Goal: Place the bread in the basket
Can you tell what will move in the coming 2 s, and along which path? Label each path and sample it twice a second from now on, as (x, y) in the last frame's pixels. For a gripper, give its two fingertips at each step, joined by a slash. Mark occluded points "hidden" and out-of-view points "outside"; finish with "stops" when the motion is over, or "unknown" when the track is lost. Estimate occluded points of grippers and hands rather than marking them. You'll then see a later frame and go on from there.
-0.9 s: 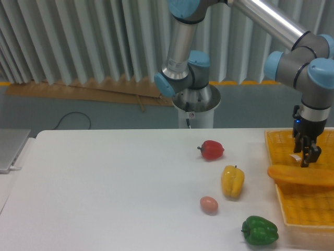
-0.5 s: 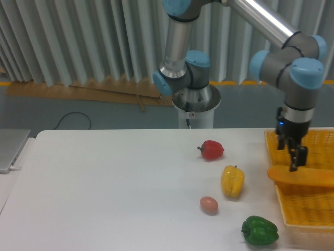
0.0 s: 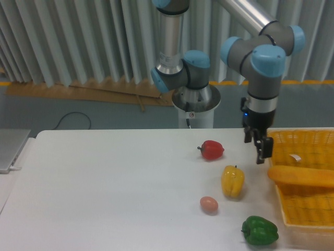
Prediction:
gripper: (258, 163)/(247, 144) (228, 149)/(218, 129) (208, 124)/(201, 105) (185, 118)/(181, 100) (174, 122)/(170, 103)

